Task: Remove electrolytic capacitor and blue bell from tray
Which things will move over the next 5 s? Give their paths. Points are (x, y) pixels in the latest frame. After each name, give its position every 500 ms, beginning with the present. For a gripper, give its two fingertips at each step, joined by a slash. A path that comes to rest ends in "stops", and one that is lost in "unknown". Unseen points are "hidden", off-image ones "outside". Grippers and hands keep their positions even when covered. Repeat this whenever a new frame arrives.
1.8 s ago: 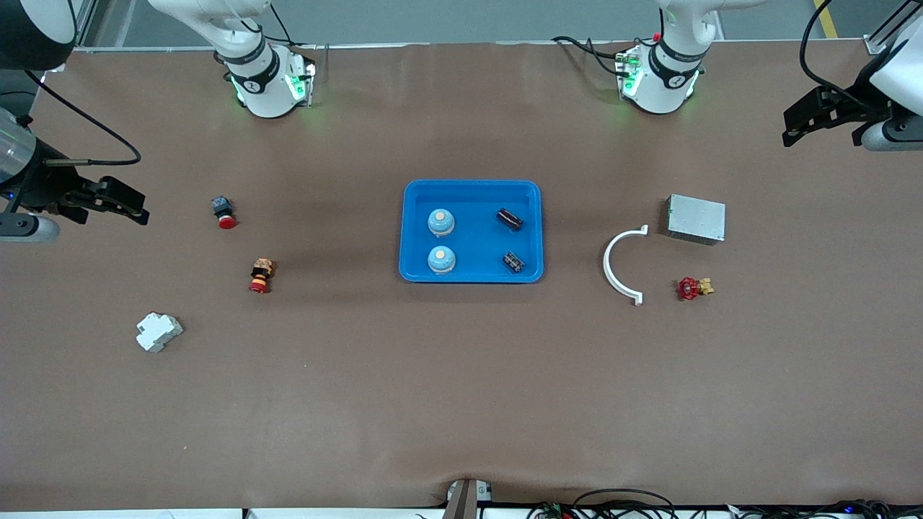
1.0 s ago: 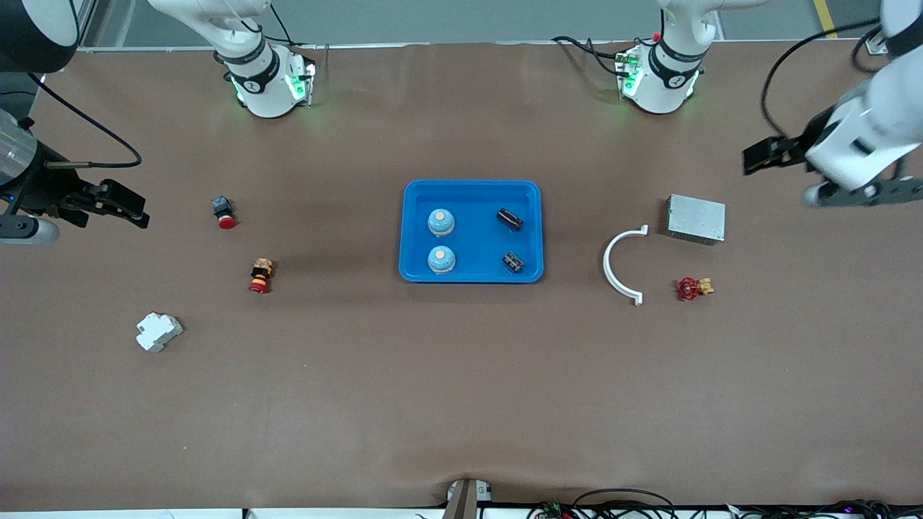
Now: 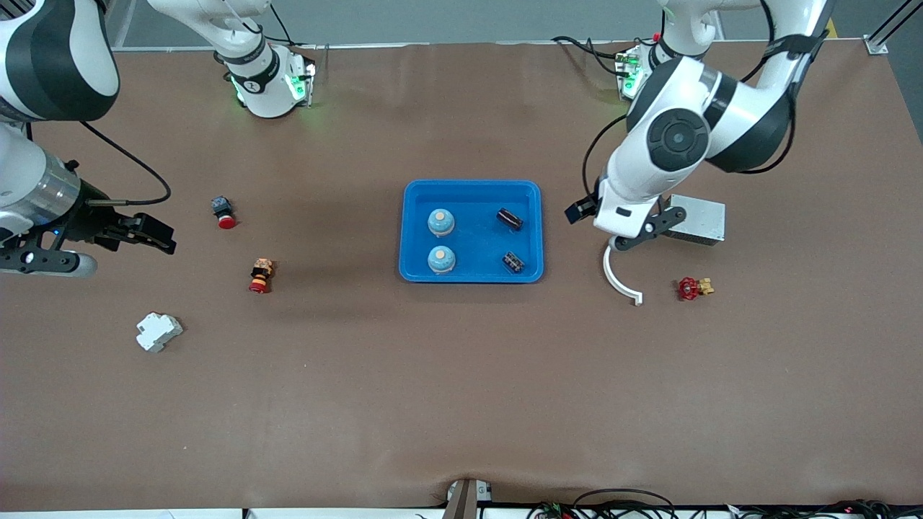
blue bell: (441, 221) (441, 221) (441, 221) (441, 221) (441, 221) (441, 221) (441, 221) (441, 221) (441, 221) (441, 218) (405, 227)
robot's left gripper: (578, 216)/(618, 195) (542, 213)/(574, 190) (519, 214)/(545, 190) (506, 223)/(524, 199) (502, 229)/(518, 207) (503, 231)/(518, 210) (505, 225)/(512, 216) (528, 236)/(535, 226) (592, 253)/(601, 243) (653, 273)/(661, 264) (653, 276)/(661, 268)
robot's right gripper: (120, 246)/(172, 249) (247, 213)/(290, 234) (366, 179)/(401, 202) (415, 164)/(447, 186) (417, 207)/(446, 227) (419, 219)/(448, 239) (422, 217)/(449, 237) (426, 213)/(453, 234) (432, 217)/(450, 230) (436, 216)/(455, 229) (411, 215)/(434, 227)

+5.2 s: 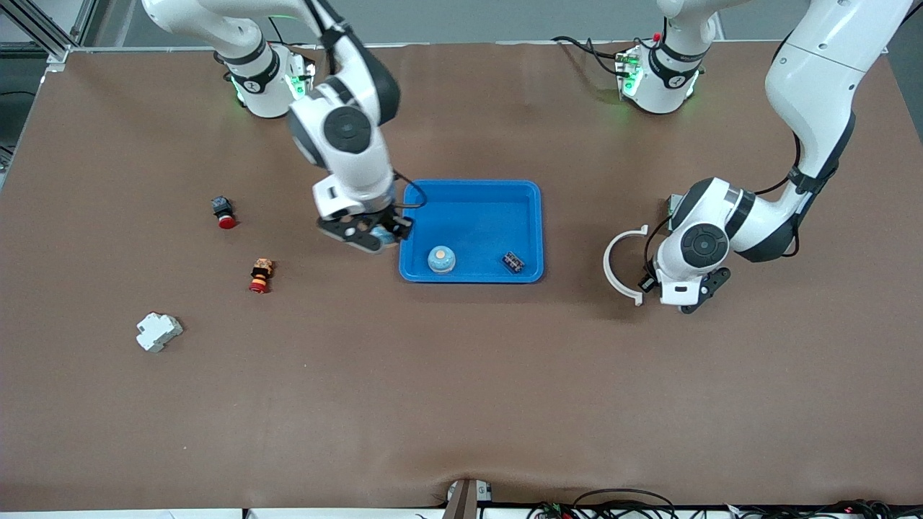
blue bell: (381, 234) (293, 236) (245, 252) (227, 265) (221, 285) (216, 306) stops
robot's left gripper: (650, 278)/(662, 267) (633, 292)/(661, 266) (560, 283)/(586, 255) (516, 273)/(537, 248) (503, 269)/(522, 246) (503, 265)/(519, 244) (509, 262)/(517, 251) (550, 260)/(559, 248) (655, 274)/(666, 263) (718, 288)/(731, 279) (732, 305)/(744, 298)
robot's right gripper: (373, 228)/(397, 238) (281, 234)/(308, 239) (235, 250)/(261, 252) (215, 263)/(241, 263) (197, 295)/(222, 294) (200, 311)/(225, 309) (195, 314)/(227, 312) (203, 292)/(240, 301) (316, 275)/(351, 294) (364, 285)/(399, 305) (406, 257)/(439, 279)

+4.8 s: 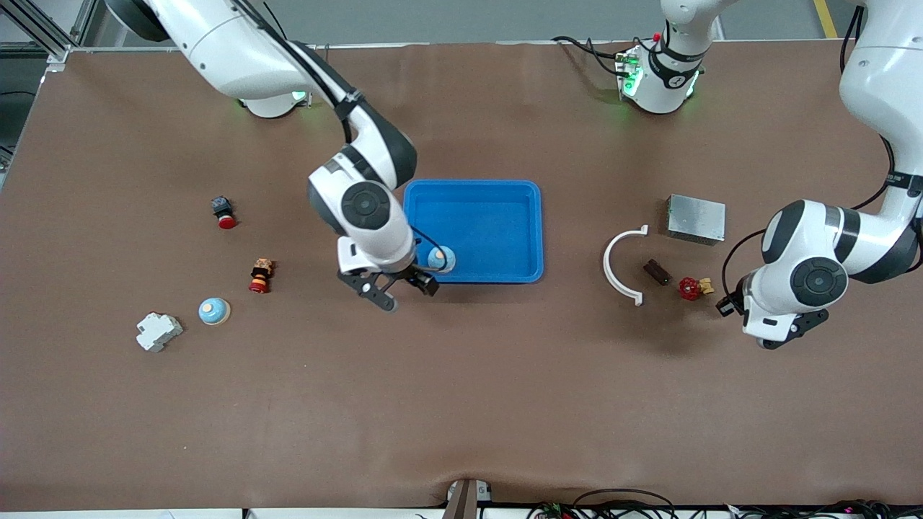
blue bell: (441, 259) (441, 259) (441, 259) (441, 259) (441, 259) (447, 248) (383, 256) (251, 300) (181, 335) (175, 349) (186, 355)
robot's left gripper: (730, 301)/(742, 293) (727, 307)/(739, 300) (723, 312)/(755, 296) (718, 299)/(758, 281) (728, 284)/(771, 261) (731, 264)/(780, 243) (741, 245)/(797, 227) (729, 216)/(789, 199) (703, 182)/(763, 165) (737, 182)/(796, 162) (772, 179)/(834, 165)
robot's right gripper: (393, 267)/(426, 289) (419, 246)/(451, 267) (427, 246)/(458, 266) (426, 254)/(457, 274) (433, 256)/(455, 271) (442, 242)/(463, 255) (392, 232)/(419, 244) (223, 308)/(252, 312) (162, 342)/(191, 341) (160, 353)/(188, 352) (173, 359)/(199, 357)

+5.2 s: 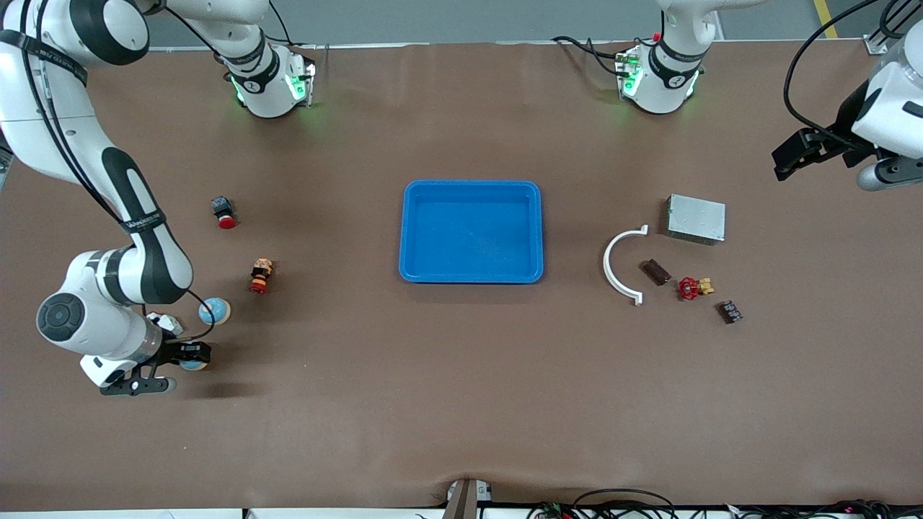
robot's left gripper: (780, 176)/(842, 163) (779, 167)/(840, 159) (780, 164)/(842, 157) (778, 163)/(839, 155) (778, 157)/(840, 150) (779, 157)/(841, 149) stops
robot's right gripper: (179, 361)/(205, 359) (181, 365)/(208, 363) (187, 367)/(214, 365) (182, 370)/(215, 367) (174, 371)/(213, 368) (145, 342)/(188, 341) (101, 294)/(151, 295) (73, 229)/(128, 233) (76, 184)/(135, 188) (42, 164)/(104, 170) (32, 165)/(95, 172)

